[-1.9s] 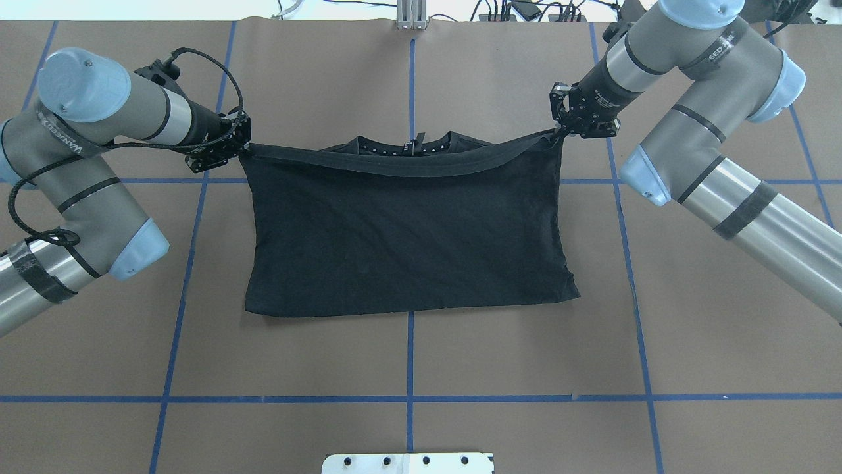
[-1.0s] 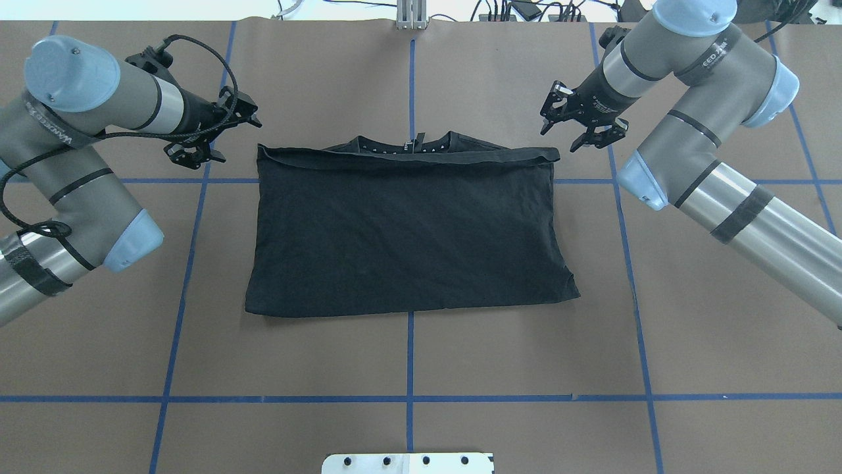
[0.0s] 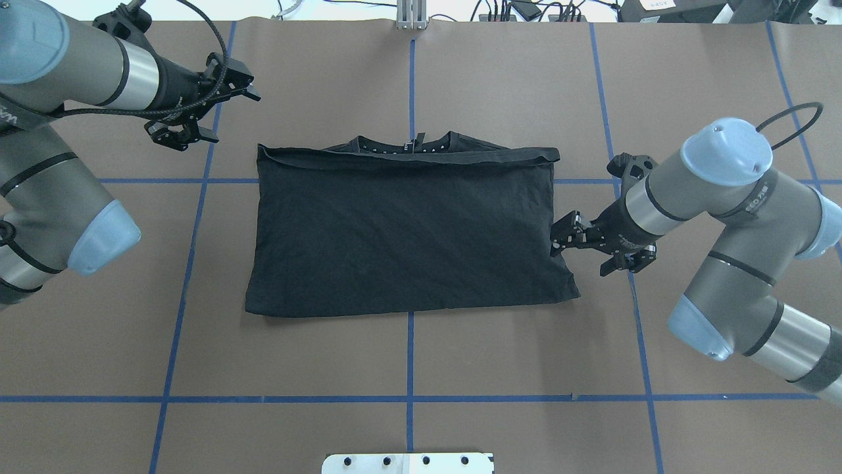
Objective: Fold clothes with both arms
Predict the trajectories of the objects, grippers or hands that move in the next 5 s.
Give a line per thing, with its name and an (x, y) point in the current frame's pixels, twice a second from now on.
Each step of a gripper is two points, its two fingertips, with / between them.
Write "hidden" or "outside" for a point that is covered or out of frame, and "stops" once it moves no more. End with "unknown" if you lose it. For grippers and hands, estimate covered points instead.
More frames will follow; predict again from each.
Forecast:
black T-shirt: (409, 228) (409, 228) (409, 228) (409, 228) (409, 228) (410, 258) (412, 292) (422, 329) stops
robot's left gripper: (216, 136)/(255, 98) (218, 134)/(257, 96) (217, 134)/(256, 96) (216, 134)/(255, 96) (216, 133)/(255, 96) (216, 134)/(255, 96) (211, 138)/(250, 100) (209, 144)/(248, 108) (226, 177)/(266, 144) (232, 262)/(273, 236) (219, 285)/(259, 258)
robot's right gripper: (553, 250)/(598, 268) (549, 291)/(595, 304) (551, 295)/(584, 303) (557, 292)/(573, 296) (565, 289)/(567, 290) (551, 313)/(553, 313) (508, 440)/(510, 440) outside (489, 384)/(543, 399) (514, 282)/(565, 306) (510, 271)/(560, 295)

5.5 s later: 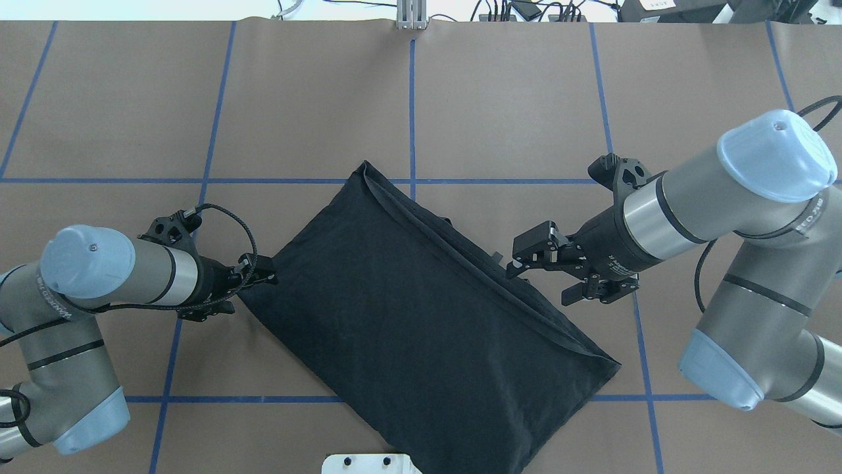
black T-shirt: (422, 329) (422, 329) (422, 329) (423, 324) (420, 304) (411, 267) (406, 239) (405, 229) stops
robot's left gripper: (233, 305)/(273, 279) (233, 308)/(273, 283) (241, 305)/(271, 286) (259, 288)/(260, 287) (263, 233)/(264, 232) (295, 151)/(296, 150) (326, 101)/(327, 100) (329, 84)/(331, 82) (317, 82)/(338, 61) (264, 115)/(303, 85) (241, 132)/(281, 102)
robot's right gripper: (509, 274)/(560, 298) (509, 275)/(559, 299) (509, 275)/(560, 299) (509, 275)/(559, 299) (513, 264)/(563, 289) (519, 251)/(568, 277) (525, 240)/(574, 268) (528, 234)/(577, 261) (515, 244)/(564, 267) (479, 278)/(535, 283) (461, 301)/(514, 292)

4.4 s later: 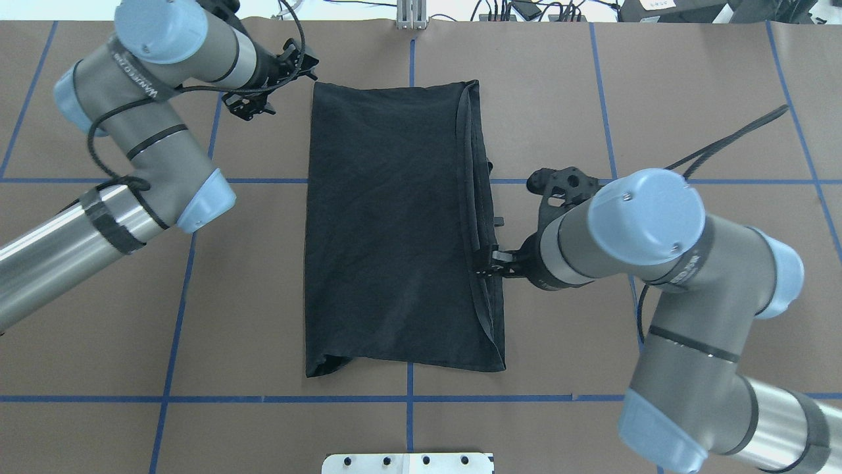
robot's left gripper: (273, 109)/(311, 78) (241, 131)/(281, 101) (240, 134)/(281, 104) stops
robot's right gripper: (486, 272)/(541, 280) (463, 298)/(516, 291) (462, 314)/(512, 299) (466, 325)/(514, 308) (472, 326)/(519, 309) (480, 321)/(527, 305) (488, 314)/(535, 298) (509, 309)/(556, 293) (512, 301)/(561, 286) (479, 280)/(527, 265) (469, 276)/(516, 260)

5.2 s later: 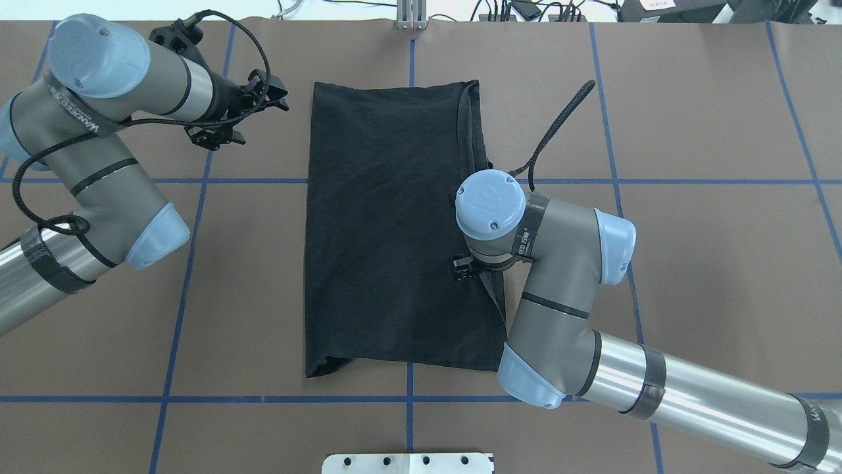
robot's right gripper: (474, 274)/(521, 259) (482, 272)/(528, 256) (496, 269)/(542, 253) (515, 263)/(561, 246) (504, 257)/(551, 242) (478, 261)/(525, 244) (473, 260)/(518, 244) (484, 256)/(529, 240) (512, 240)/(557, 224) (511, 221)/(559, 207) (479, 207)/(526, 194)

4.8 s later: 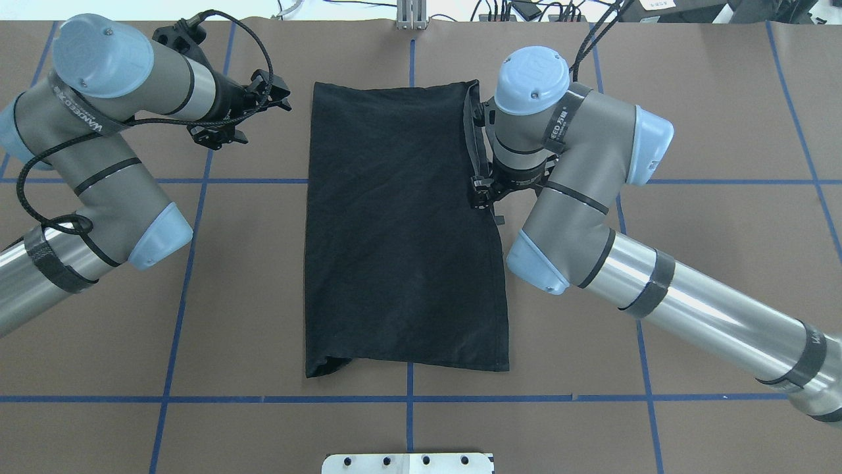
robot's left gripper: (245, 137)/(285, 108) (245, 127)/(288, 103) (247, 119)/(292, 96) (249, 117)/(294, 94) (246, 111)/(290, 87) (243, 108)/(287, 84) (243, 109)/(288, 85) (244, 109)/(289, 85) (244, 109)/(289, 85) (245, 109)/(289, 85) (257, 123)/(302, 99)
robot's right gripper: (489, 211)/(537, 198) (470, 203)/(515, 191) (479, 200)/(523, 188) (499, 182)/(543, 171) (496, 163)/(541, 154) (474, 140)/(518, 130) (475, 141)/(517, 132) (479, 140)/(520, 130) (488, 132)/(530, 122) (474, 125)/(517, 118) (478, 145)/(524, 150)

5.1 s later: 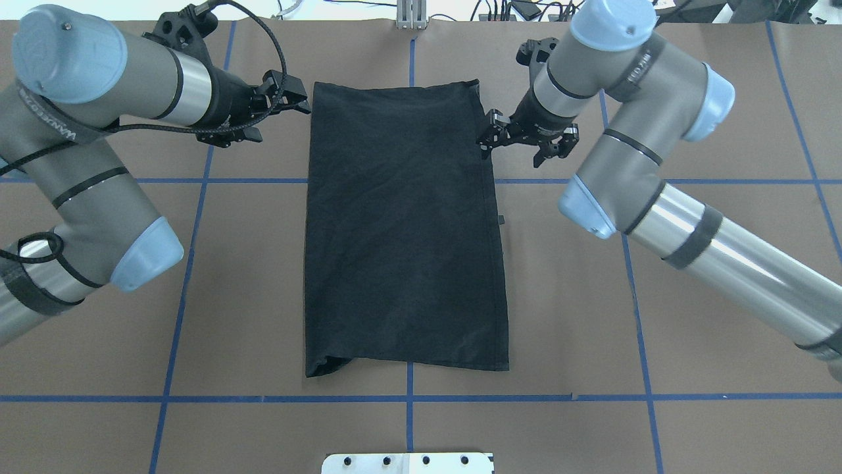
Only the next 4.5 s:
robot's left gripper: (261, 136)/(306, 111) (273, 227)/(314, 198) (290, 319)/(326, 288) (295, 361)/(333, 330) (299, 377)/(338, 348) (307, 373)/(335, 353) (306, 372)/(334, 352) (304, 370)/(332, 350) (308, 370)/(330, 354) (323, 358)/(324, 358)
robot's right gripper: (485, 156)/(532, 163) (508, 204)/(557, 217) (501, 226)/(551, 240) stops

